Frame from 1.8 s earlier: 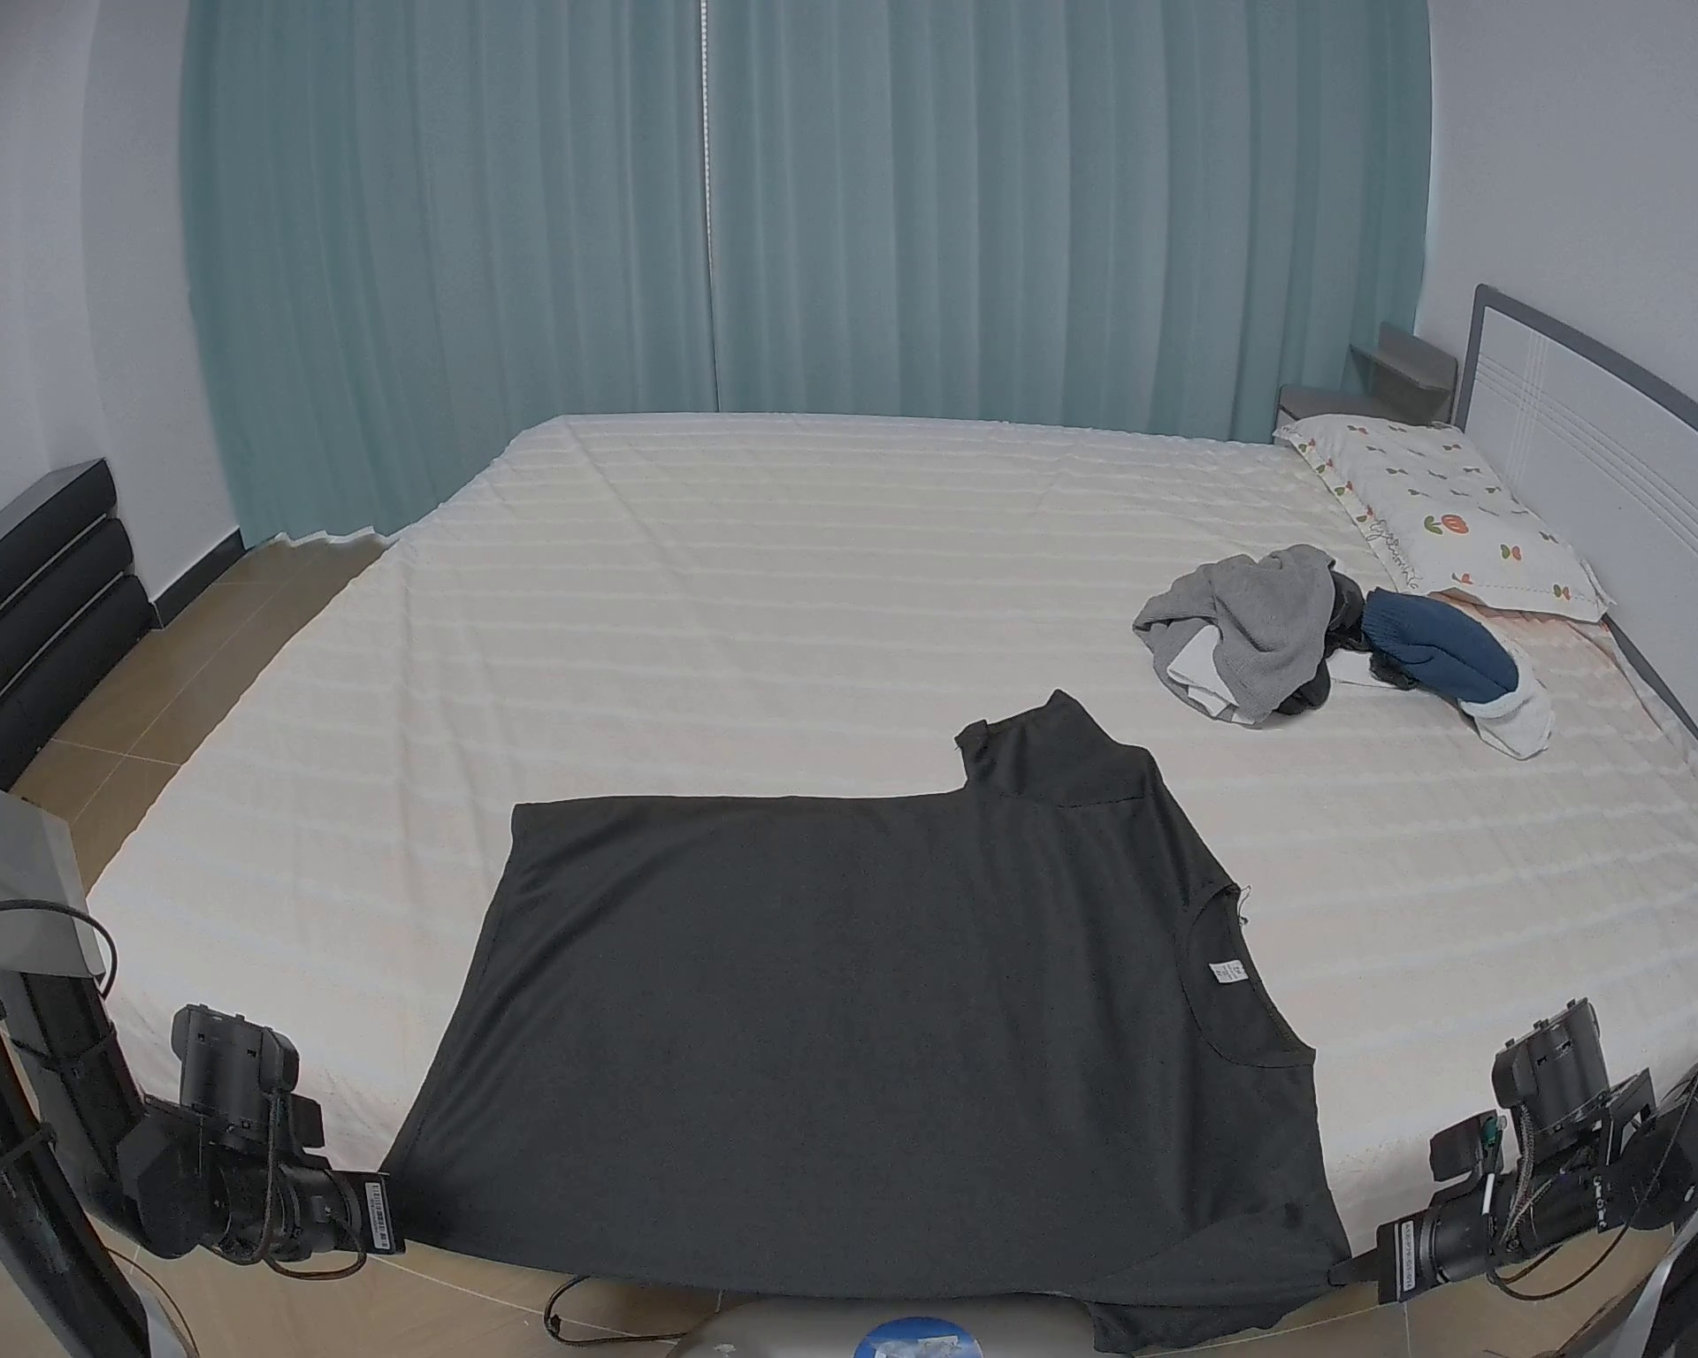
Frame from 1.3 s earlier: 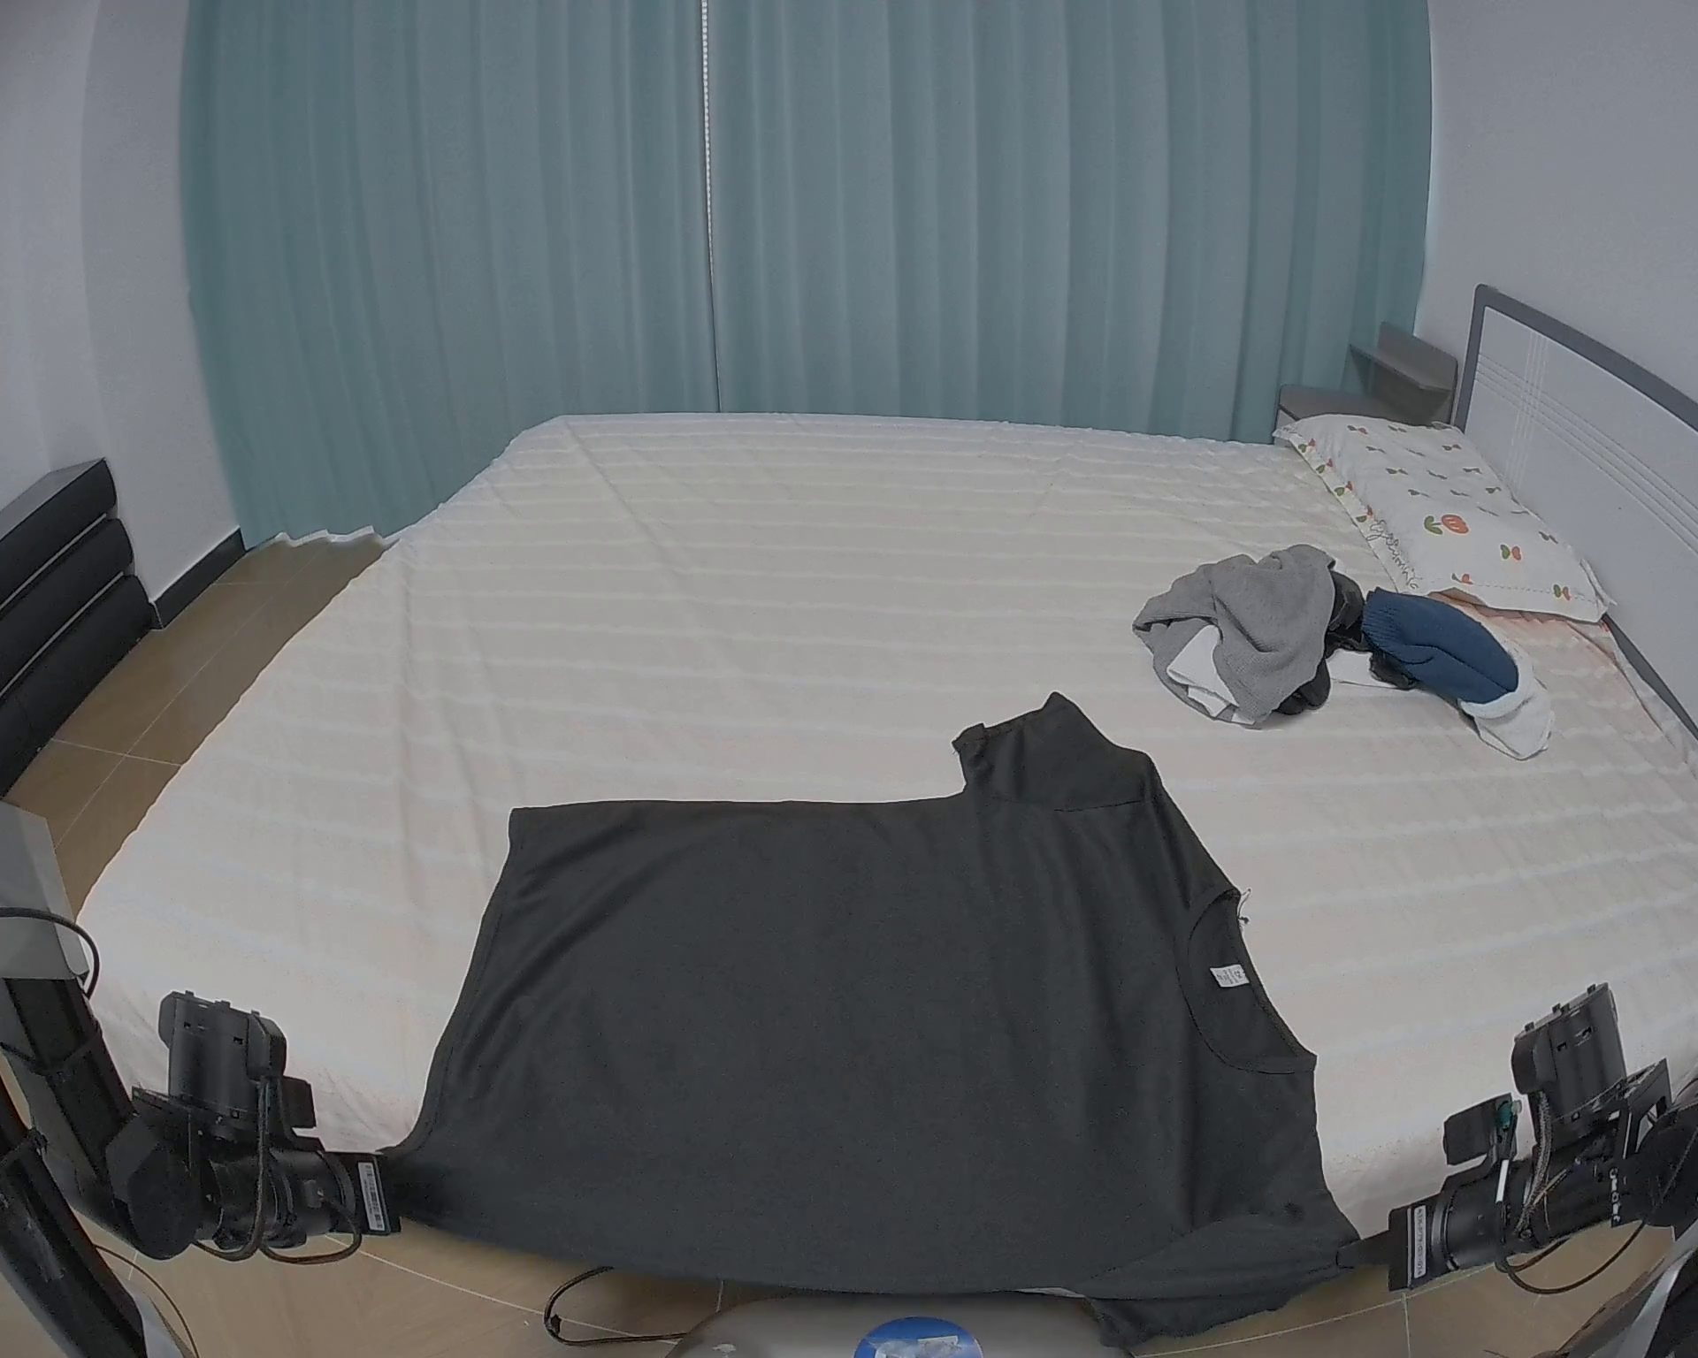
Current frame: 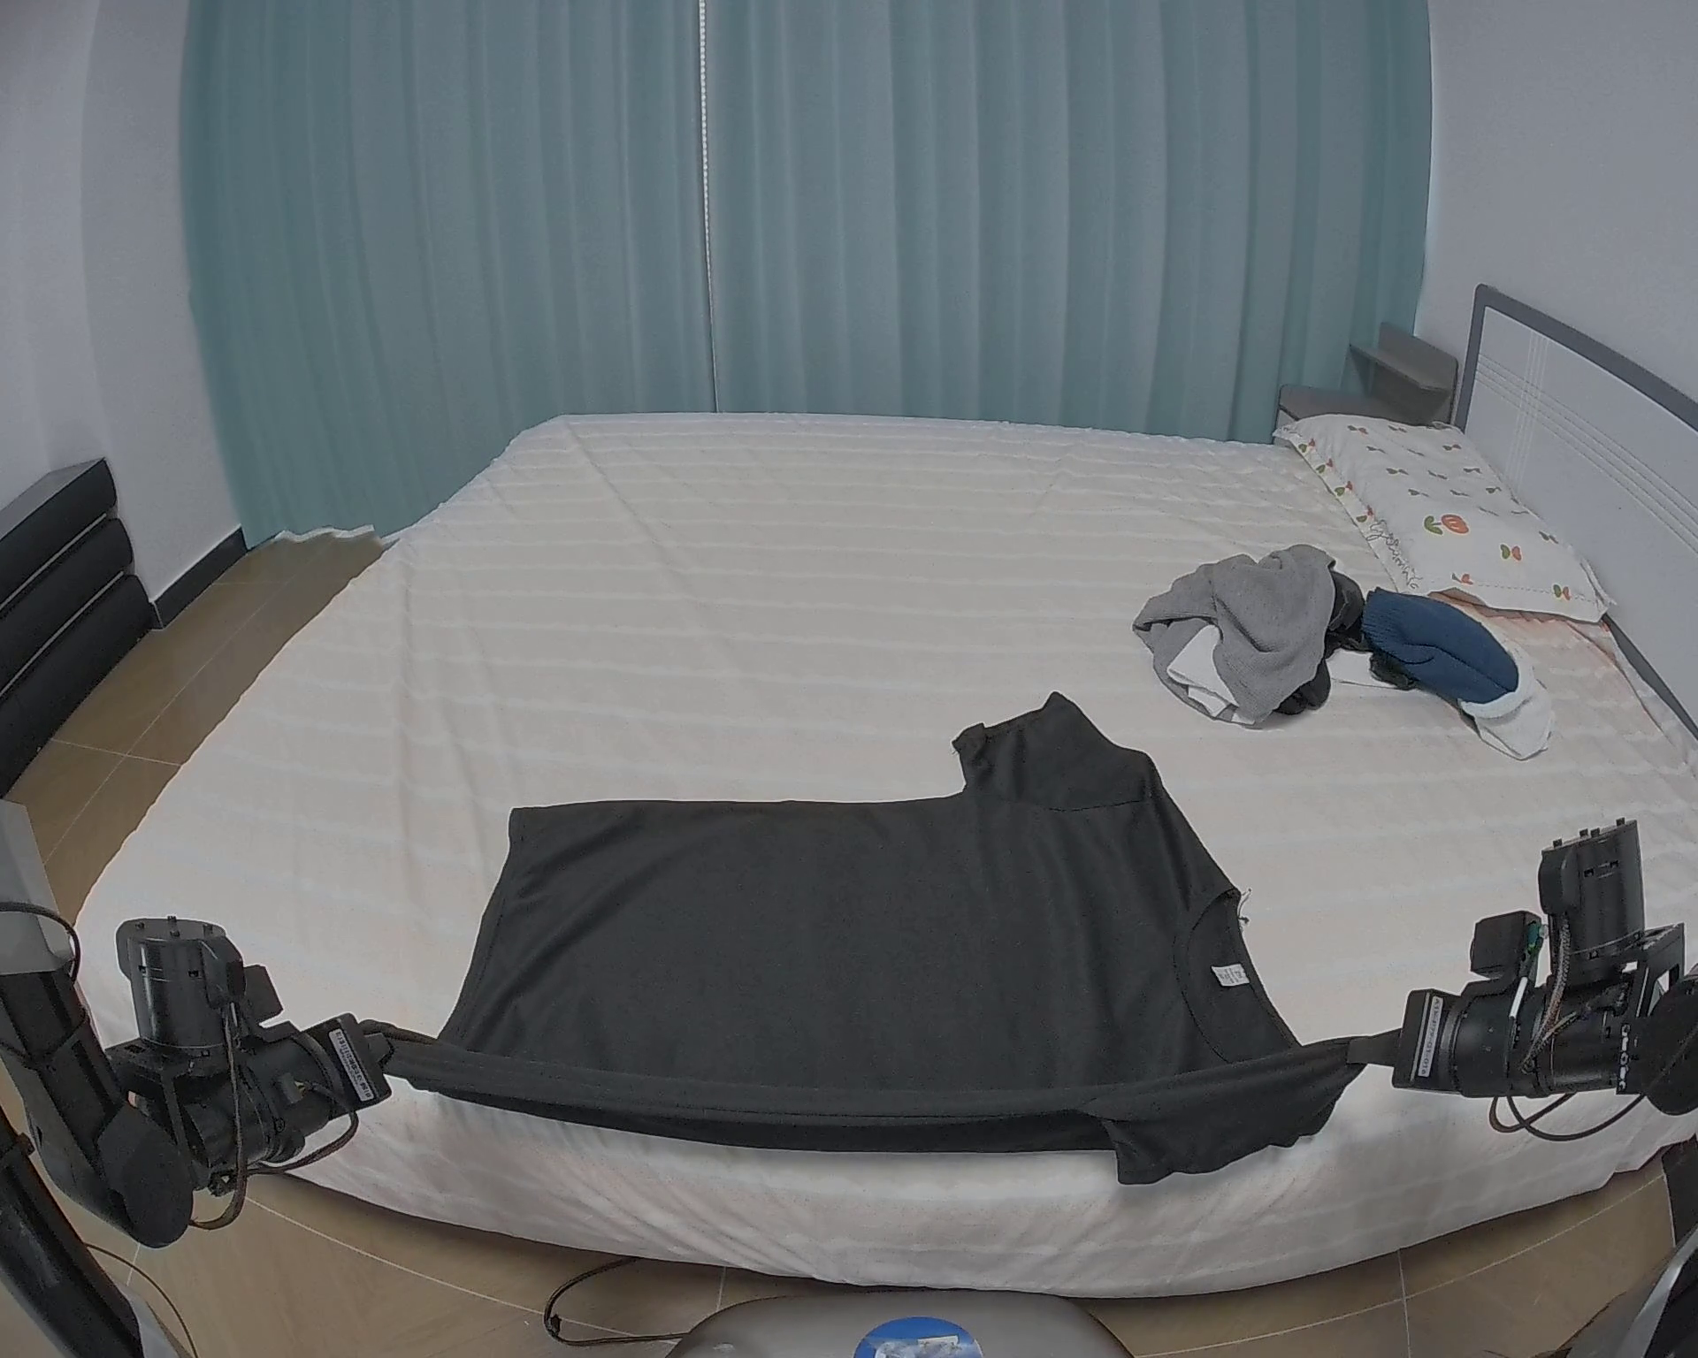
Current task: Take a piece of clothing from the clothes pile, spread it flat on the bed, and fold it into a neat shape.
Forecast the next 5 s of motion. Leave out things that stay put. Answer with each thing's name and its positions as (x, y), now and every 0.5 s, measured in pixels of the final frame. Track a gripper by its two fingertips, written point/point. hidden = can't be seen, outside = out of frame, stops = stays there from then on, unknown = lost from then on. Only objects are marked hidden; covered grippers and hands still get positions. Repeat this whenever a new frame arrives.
robot's left gripper: (374, 1045)/(381, 1042) (403, 1016)/(410, 1013) (398, 1013)/(405, 1009) (407, 999)/(413, 996) (430, 989)/(437, 986) (446, 986)/(452, 983) (434, 1006)/(484, 979) (420, 1011)/(503, 957) (389, 987)/(464, 918) (397, 983)/(464, 905) (402, 983)/(464, 901)
robot's right gripper: (1357, 1034)/(1363, 1035) (1330, 986)/(1335, 987) (1323, 969)/(1328, 970) (1313, 962)/(1318, 963) (1290, 949)/(1295, 951) (1270, 956)/(1275, 958) (1259, 973)/(1264, 975) (1218, 923)/(1300, 974) (1260, 916)/(1320, 999) (1270, 925)/(1325, 1008) (1271, 926)/(1326, 1009)

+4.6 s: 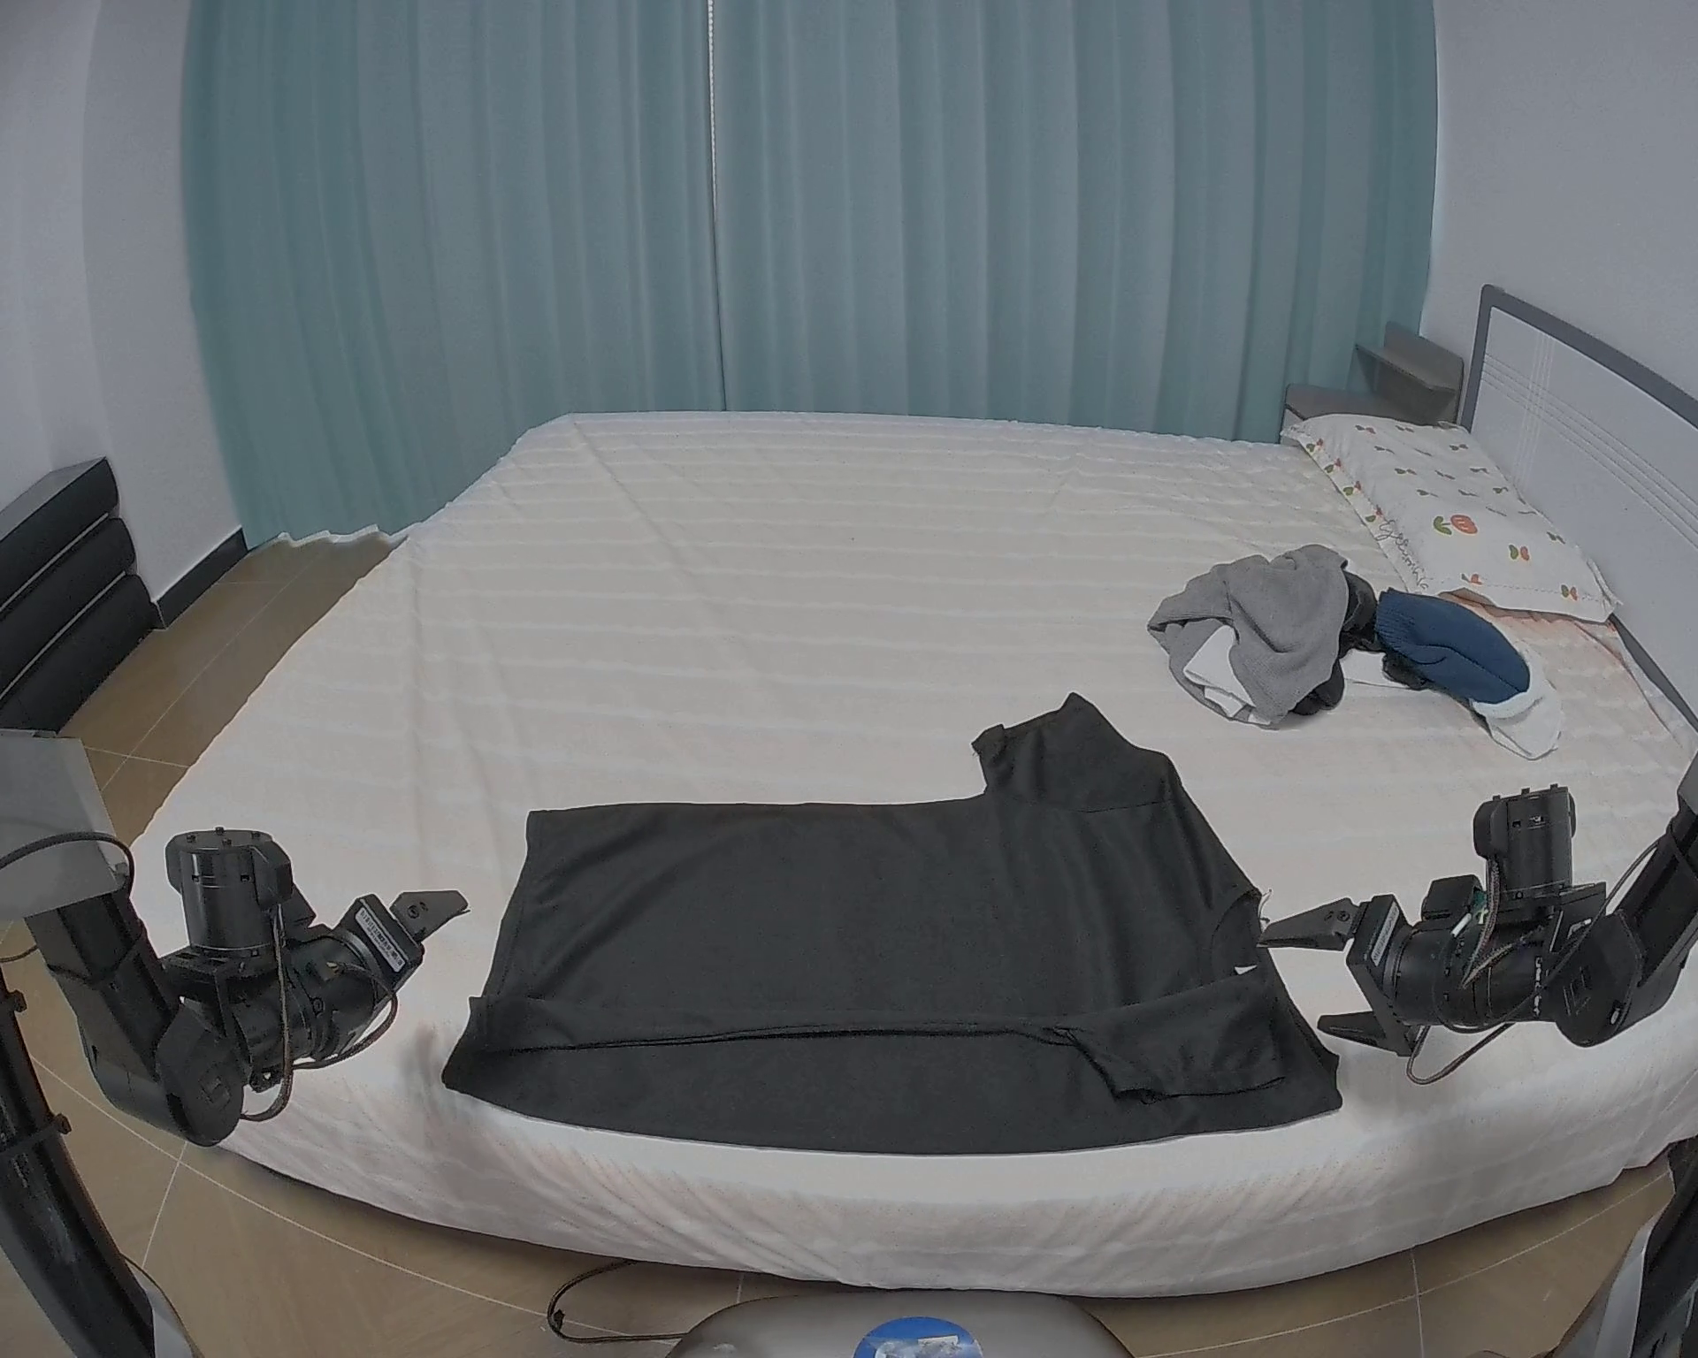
black T-shirt: (905, 965) (921, 973) (921, 978) (921, 983) (921, 995) stops
robot's left gripper: (397, 983)/(463, 905) (402, 984)/(465, 902) (408, 990)/(471, 909) (411, 994)/(475, 914) (421, 1002)/(487, 922) (502, 1065)/(585, 996) (544, 1140)/(640, 1082) (538, 1109)/(630, 1045) (535, 1020)/(613, 940) (494, 965)/(554, 876) (477, 1016)/(557, 954)

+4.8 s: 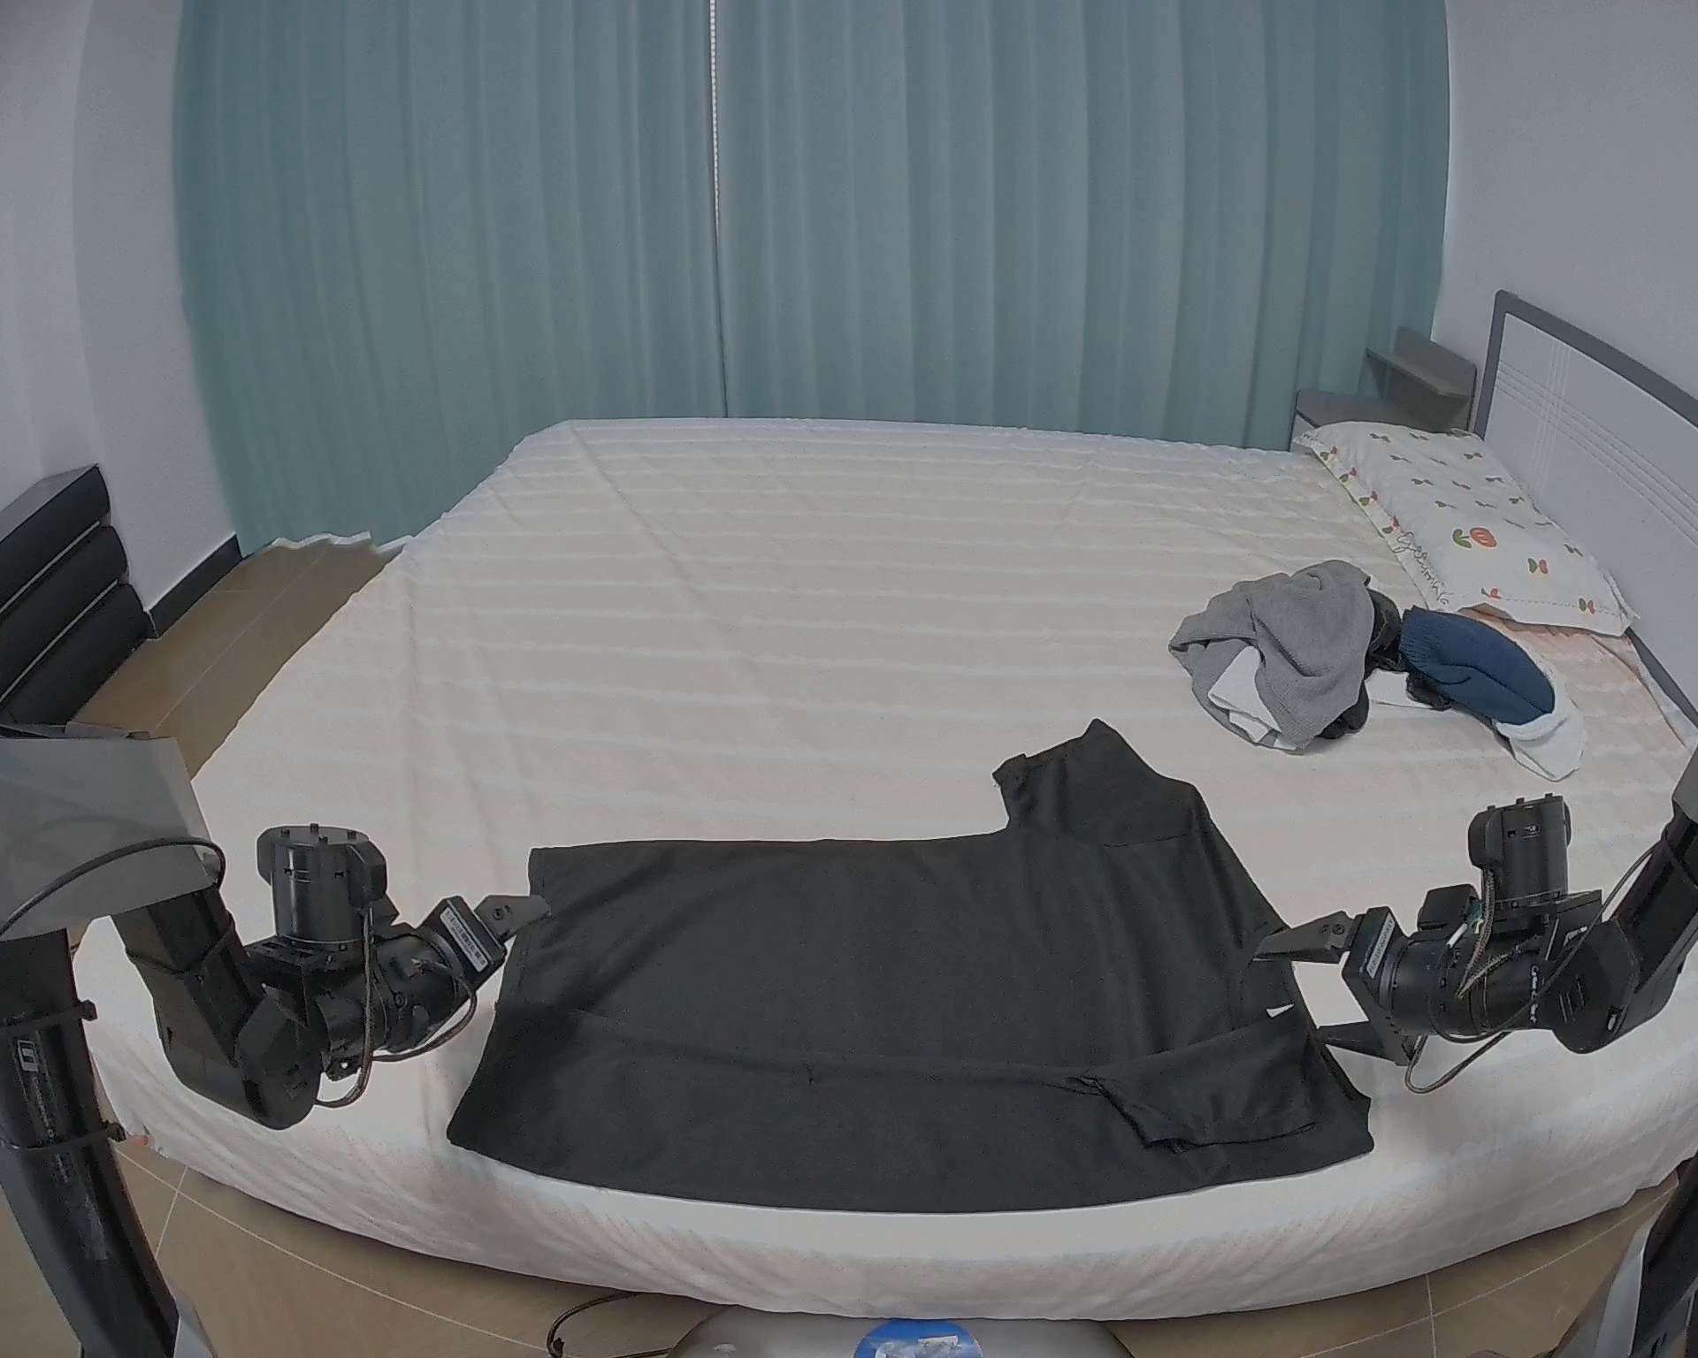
robot's left gripper: (469, 989)/(544, 920) (485, 1028)/(568, 970) (500, 1021)/(505, 1018) (481, 1022)/(486, 1019) (475, 1024)/(481, 1021) (475, 1025)/(480, 1022) (474, 1026)/(479, 1023) (461, 1025)/(466, 1023) (438, 1052)/(444, 1051) (422, 1098)/(428, 1098) (430, 1089)/(436, 1088)
robot's right gripper: (1265, 941)/(1322, 1020) (1260, 953)/(1319, 1031) (1264, 944)/(1323, 1022) (1267, 950)/(1330, 1021) (1251, 957)/(1323, 1008) (1233, 972)/(1303, 1015) (1285, 1015)/(1289, 1017) (1321, 1010)/(1325, 1012) (1360, 1027)/(1364, 1030) (1389, 1052)/(1393, 1054) (1392, 1022)/(1396, 1024)

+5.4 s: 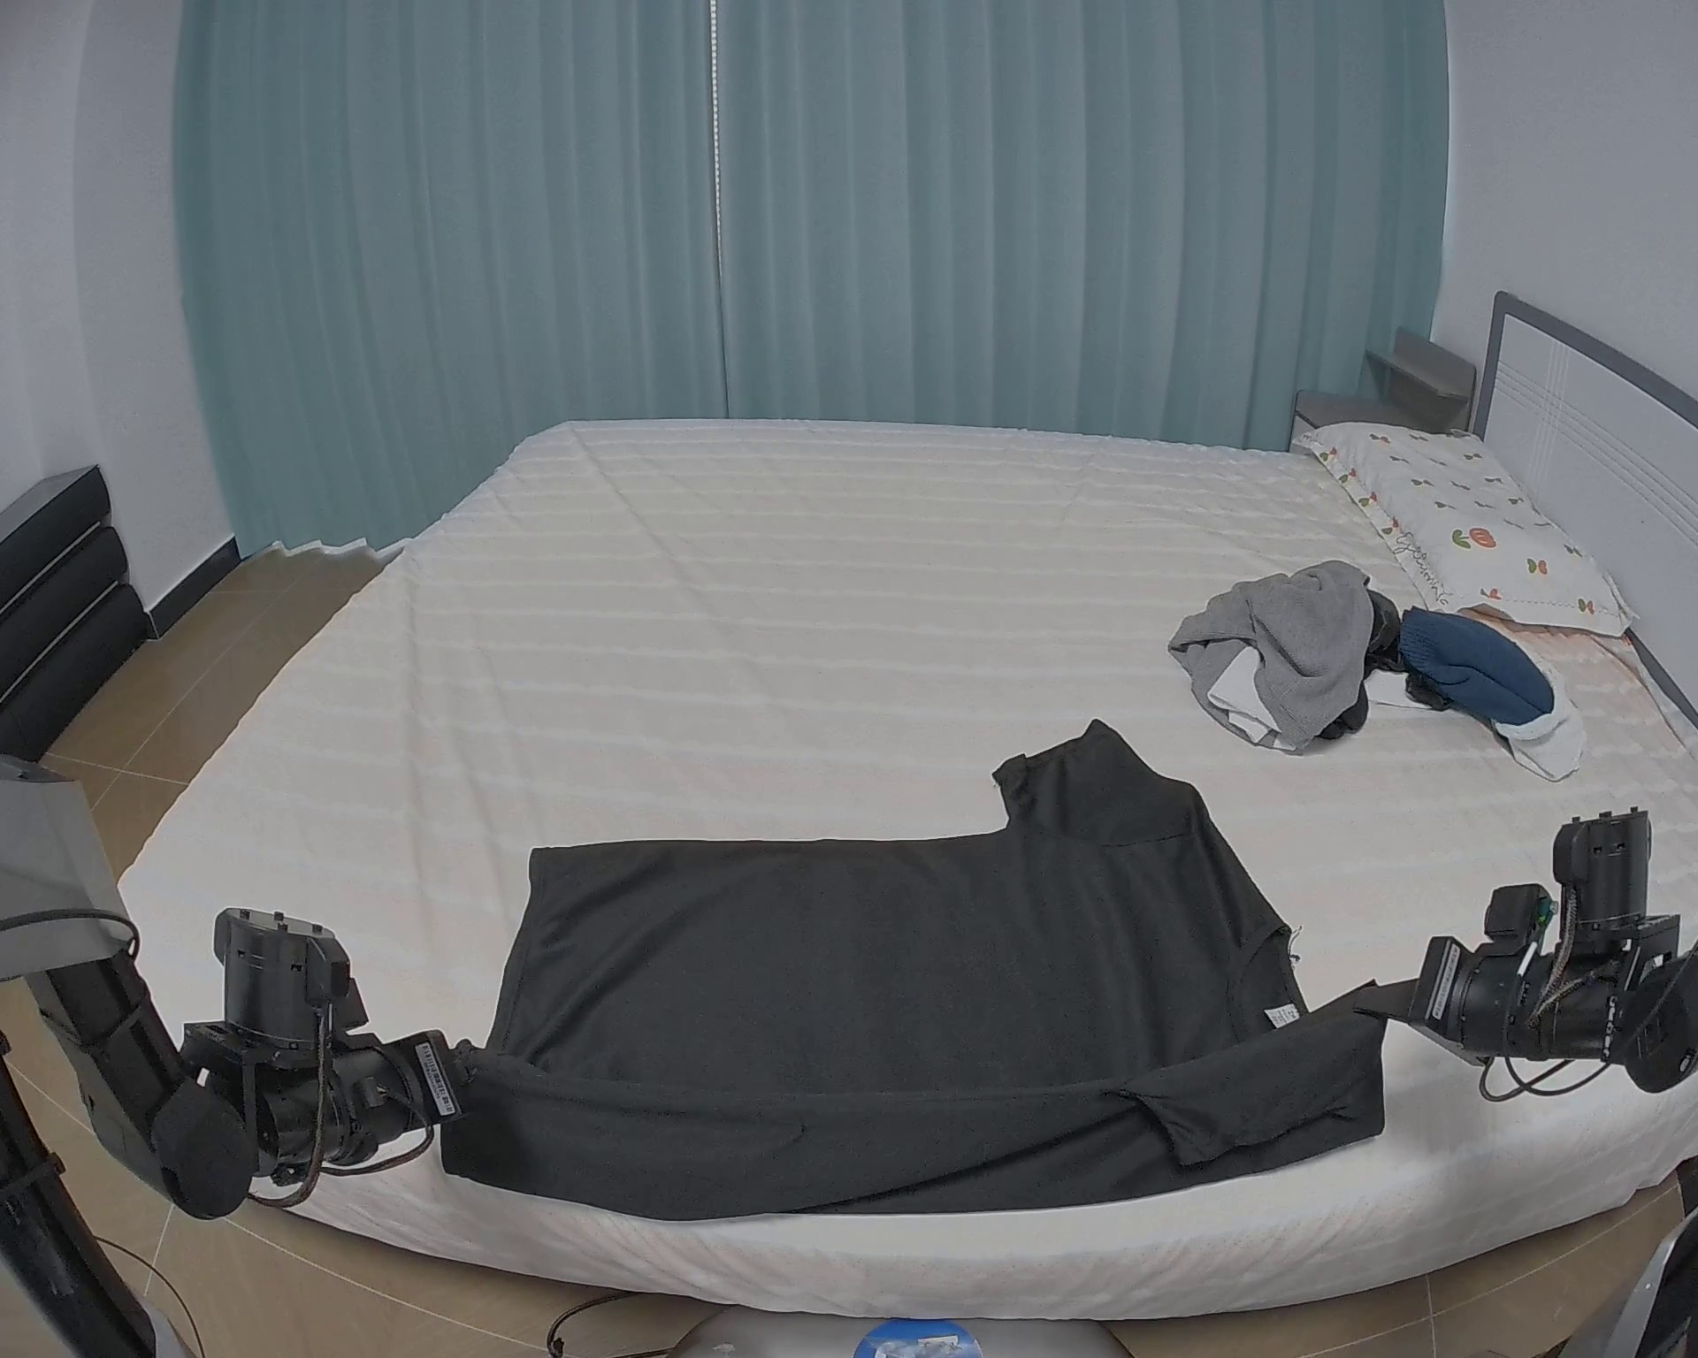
robot's left gripper: (456, 1072)/(462, 1071) (446, 1049)/(452, 1046) (434, 1050)/(440, 1048) (457, 1041)/(462, 1039) (483, 1041)/(488, 1038) (444, 1061)/(540, 1022) (420, 1042)/(507, 982) (416, 1042)/(502, 980) (423, 1043)/(508, 979) (440, 1044)/(527, 981) (449, 1035)/(537, 970)
robot's right gripper: (1360, 985)/(1364, 988) (1337, 990)/(1341, 992) (1380, 1004)/(1384, 1007) (1348, 978)/(1352, 981) (1310, 991)/(1314, 994) (1265, 988)/(1332, 1030) (1281, 959)/(1343, 1024) (1289, 952)/(1352, 1018) stops

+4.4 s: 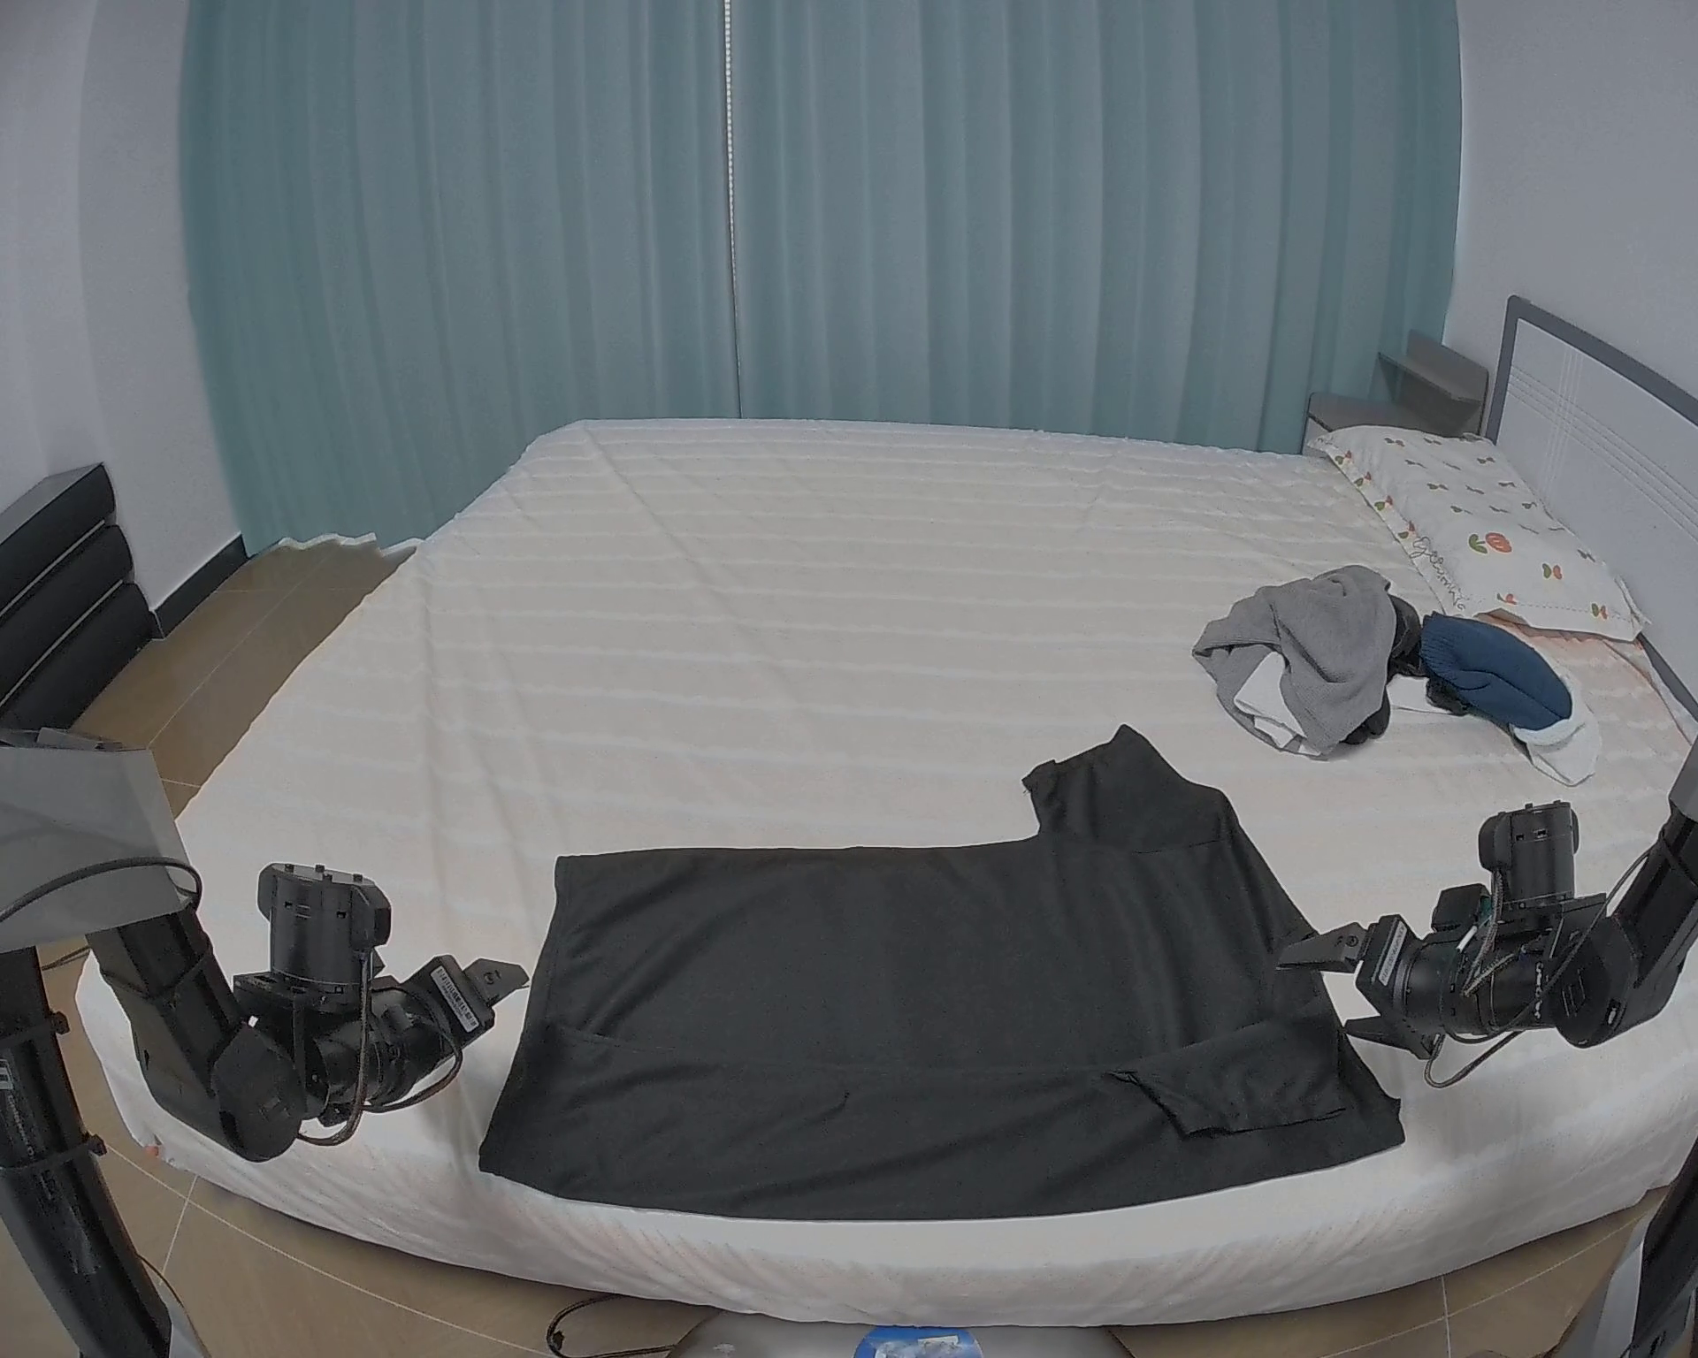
robot's left gripper: (438, 1044)/(525, 980) (449, 1042)/(536, 977) (449, 977)/(534, 910) (482, 873)/(552, 803) (513, 854)/(581, 789) (527, 876)/(588, 819) (532, 848)/(536, 844) (527, 850)/(531, 846) stops
robot's right gripper: (1291, 948)/(1353, 1013) (1290, 948)/(1352, 1014) (1290, 947)/(1352, 1013) (1289, 952)/(1351, 1017) (1280, 966)/(1345, 1028) (1277, 965)/(1341, 1027) (1257, 910)/(1323, 971) (1199, 782)/(1274, 837) (1161, 762)/(1236, 809) (1144, 760)/(1212, 811) (1196, 788)/(1200, 791)

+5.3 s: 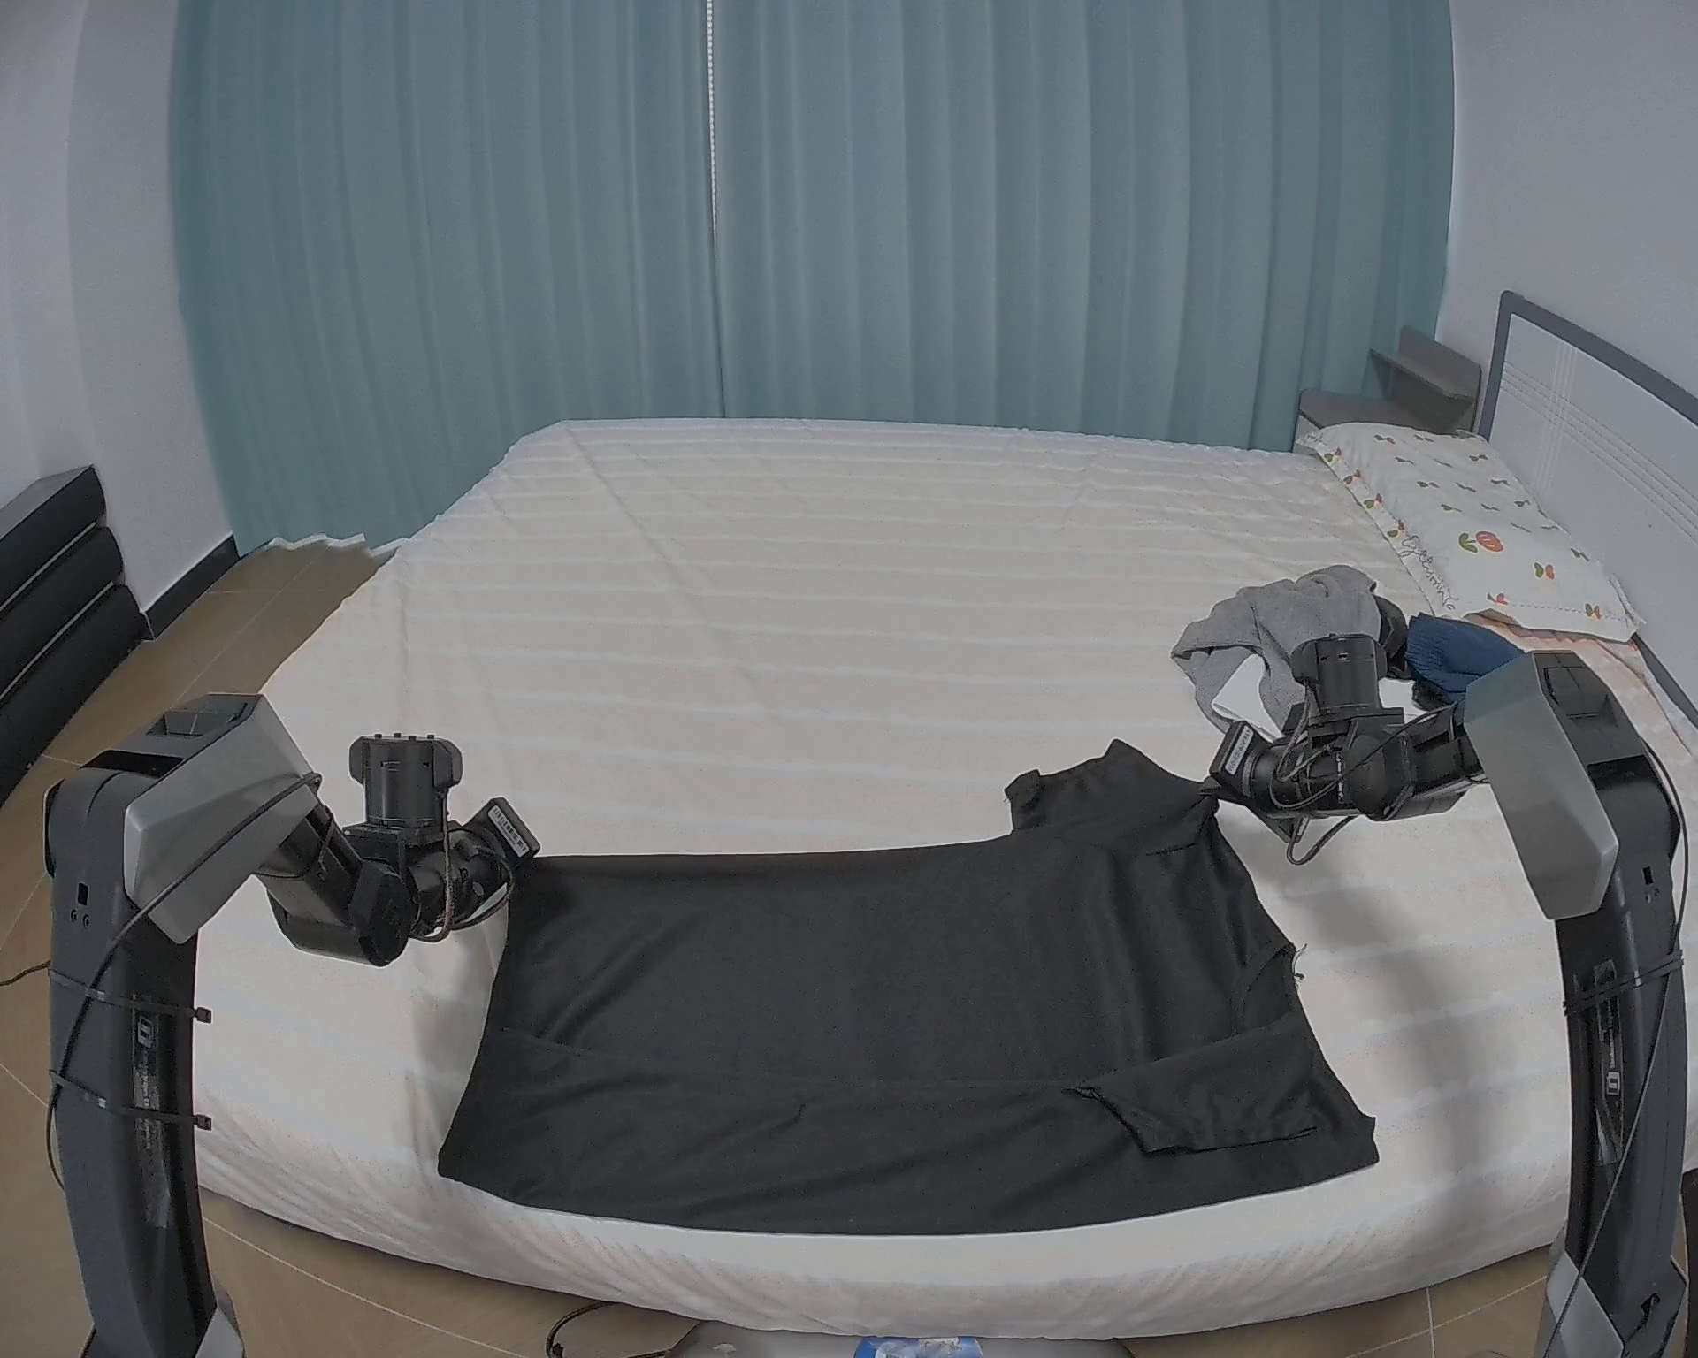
black T-shirt: (921, 1021) (910, 1013) (910, 1018) (905, 1016) (906, 1038) (907, 1061) (910, 1080) stops
robot's left gripper: (514, 851)/(518, 848) (498, 835)/(502, 831) (490, 842)/(494, 839) (483, 811)/(487, 808) (478, 829)/(483, 826) (474, 913)/(479, 910) (485, 1010)/(490, 1009) (472, 1041)/(519, 1029) (428, 1022)/(527, 986) (442, 970)/(523, 905) (397, 987)/(483, 920)
robot's right gripper: (1216, 779)/(1219, 783) (1241, 736)/(1244, 739) (1243, 759)/(1246, 763) (1276, 761)/(1279, 764) (1279, 767)/(1281, 771) (1307, 888)/(1310, 891) (1307, 973)/(1311, 976) (1284, 976)/(1328, 1001) (1283, 892)/(1343, 956) (1273, 857)/(1323, 936) (1271, 886)/(1321, 964)

